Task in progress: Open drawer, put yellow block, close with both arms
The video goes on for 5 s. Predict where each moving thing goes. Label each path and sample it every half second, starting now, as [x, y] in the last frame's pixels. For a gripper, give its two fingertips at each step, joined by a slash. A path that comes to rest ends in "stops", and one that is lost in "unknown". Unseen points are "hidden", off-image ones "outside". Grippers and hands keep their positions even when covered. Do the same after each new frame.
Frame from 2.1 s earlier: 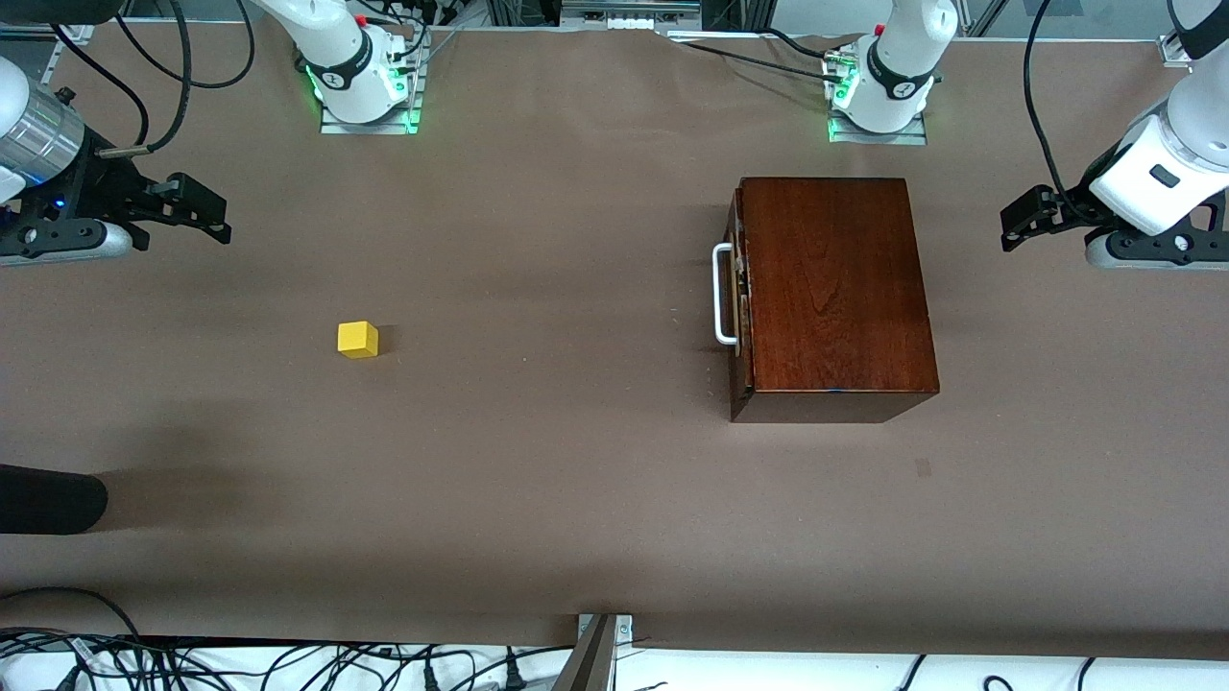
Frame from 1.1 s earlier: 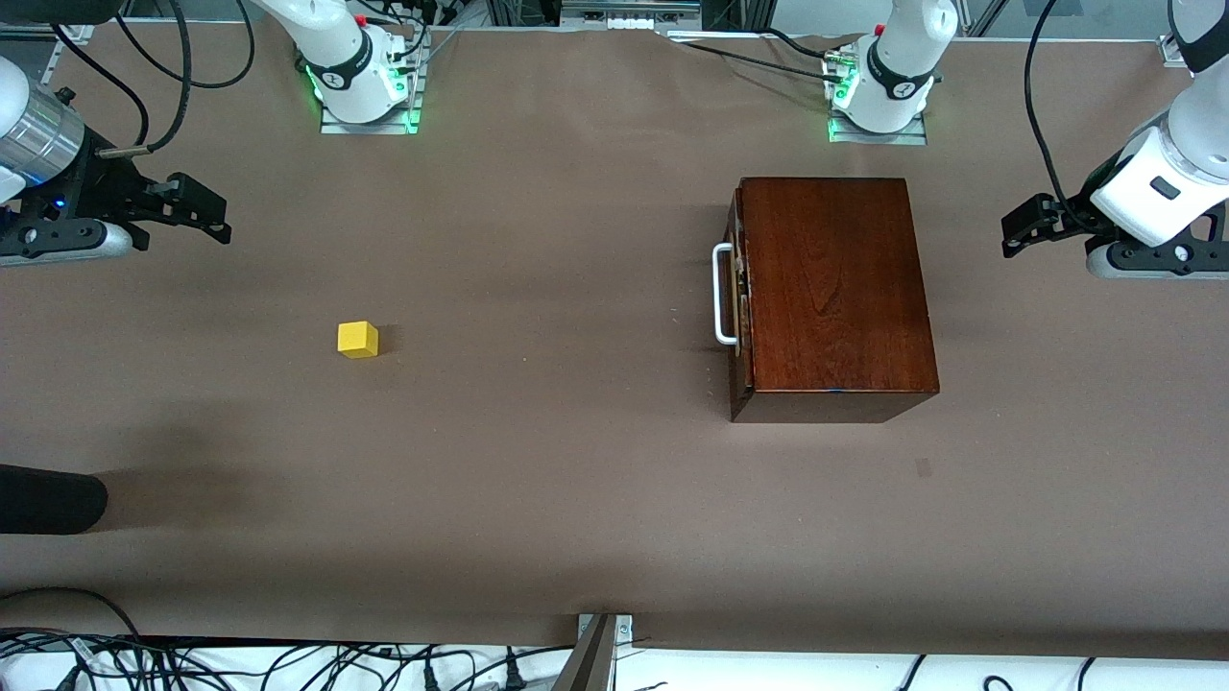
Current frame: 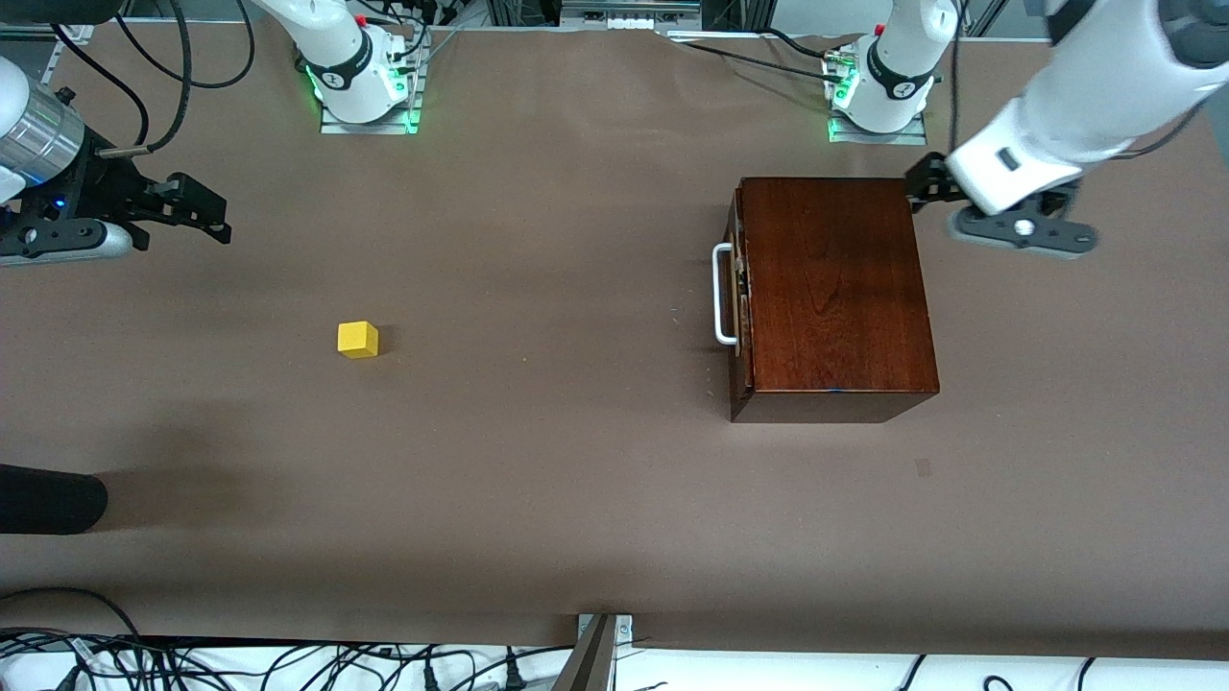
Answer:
wooden drawer with white handle: [816, 296] [816, 296] [816, 296] [816, 296] [816, 296] [816, 296] [811, 296] [789, 296] [766, 296] stops
robot's left gripper: [913, 205]/[987, 218] [744, 237]/[809, 247] [674, 251]/[734, 256] [671, 279]/[726, 279] [677, 294]/[729, 293] [677, 297]/[728, 296] [670, 301]/[720, 298] [642, 301]/[693, 299] [616, 305]/[667, 302] [613, 307]/[664, 304] [628, 304]/[683, 302]
robot's right gripper: [149, 243]/[225, 237] [149, 243]/[225, 237] [149, 243]/[225, 237] [149, 243]/[224, 237] [149, 243]/[224, 237] [149, 243]/[224, 237] [149, 243]/[224, 237] [149, 243]/[224, 237] [146, 244]/[221, 238] [149, 257]/[223, 253] [173, 275]/[243, 271]

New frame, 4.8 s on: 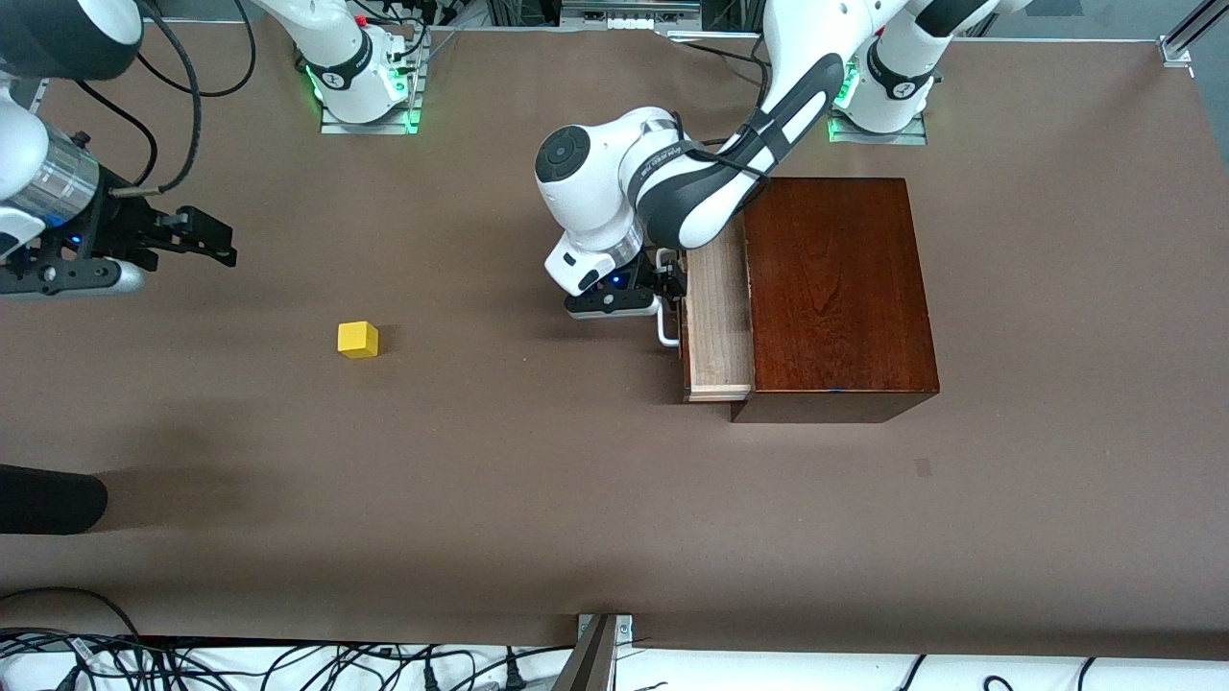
yellow block: [357, 340] [357, 340] [357, 340] [357, 340] [357, 340] [357, 340] [357, 340] [401, 337] [525, 295] [624, 252] [711, 212]
robot's left gripper: [619, 306]/[671, 303] [666, 305]/[727, 304] [781, 300]/[853, 307] [886, 268]/[965, 274] [968, 235]/[1046, 249] [1000, 242]/[1074, 260] [1020, 277]/[1097, 287] [1022, 246]/[1097, 246] stops
robot's right gripper: [157, 263]/[230, 259] [190, 287]/[258, 282] [222, 299]/[285, 295] [275, 328]/[331, 323] [314, 345]/[365, 340] [327, 347]/[375, 344] [340, 344]/[370, 342] [376, 348]/[406, 342] [502, 308]/[531, 288] [667, 220]/[684, 193] [709, 226]/[716, 199]

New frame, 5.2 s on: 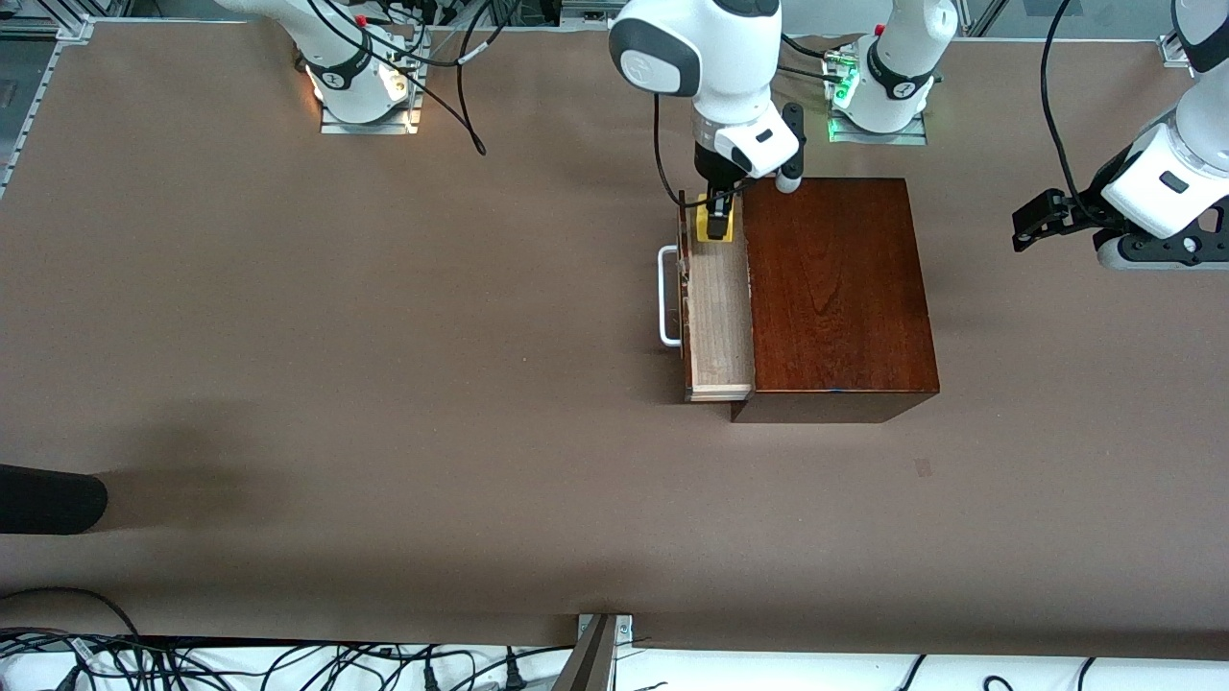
yellow block: [714, 223] [713, 250] [709, 262] stops
robot's left gripper: [1018, 242]/[1093, 243] [1018, 243]/[1093, 243] [1018, 243]/[1093, 243] [1018, 243]/[1093, 243] [1018, 242]/[1092, 243] [1003, 233]/[1076, 235] [914, 206]/[985, 222] [814, 212]/[871, 252] [711, 221]/[755, 274] [628, 219]/[646, 277] [625, 251]/[622, 304]
robot's right gripper: [716, 237]/[718, 210] [717, 269]/[715, 242] [711, 278]/[708, 251] [705, 288]/[701, 252] [710, 269]/[710, 220] [635, 257]/[656, 199] [412, 313]/[476, 257] [236, 241]/[324, 206] [139, 223]/[219, 206] [121, 226]/[200, 211] [94, 226]/[174, 215]

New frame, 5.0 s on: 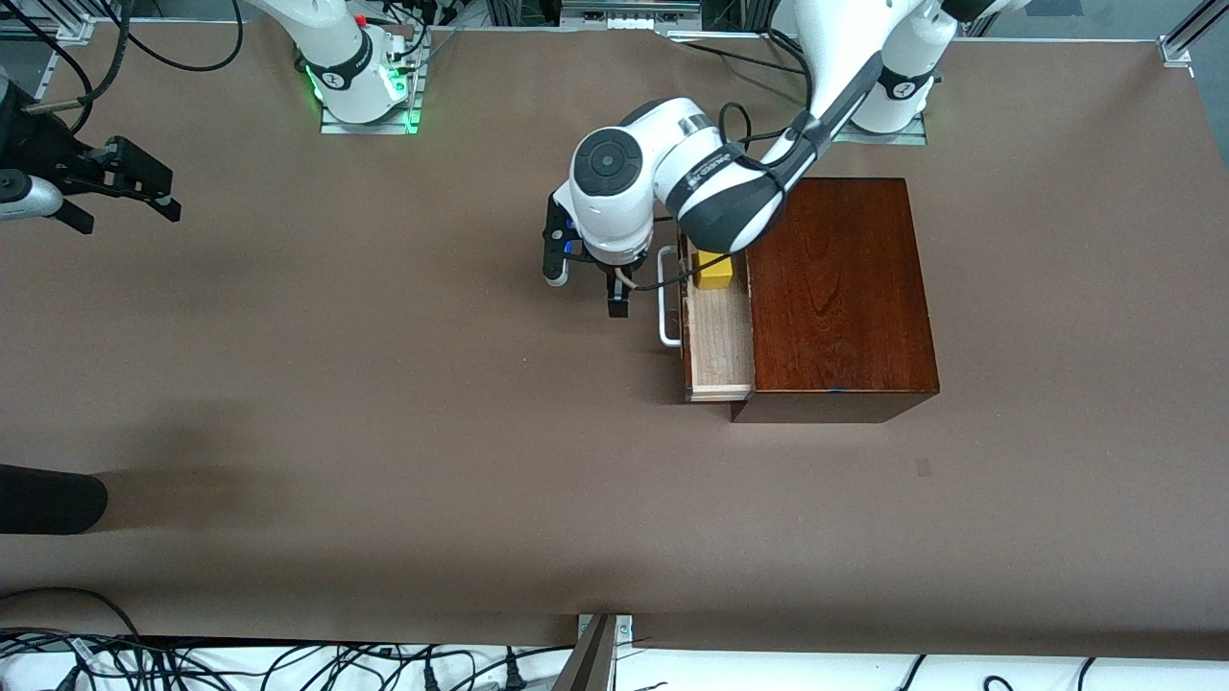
wooden drawer with white handle: [761, 296] [769, 296] [783, 296] [813, 296] stops
robot's left gripper: [624, 250]/[622, 304] [638, 272]/[631, 322] [678, 279]/[674, 330] [712, 272]/[711, 324] [718, 272]/[717, 324] [717, 272]/[717, 324] [682, 247]/[702, 299] [770, 245]/[818, 295] [891, 254]/[961, 298] [1018, 237]/[1101, 263] [1013, 230]/[1093, 231]

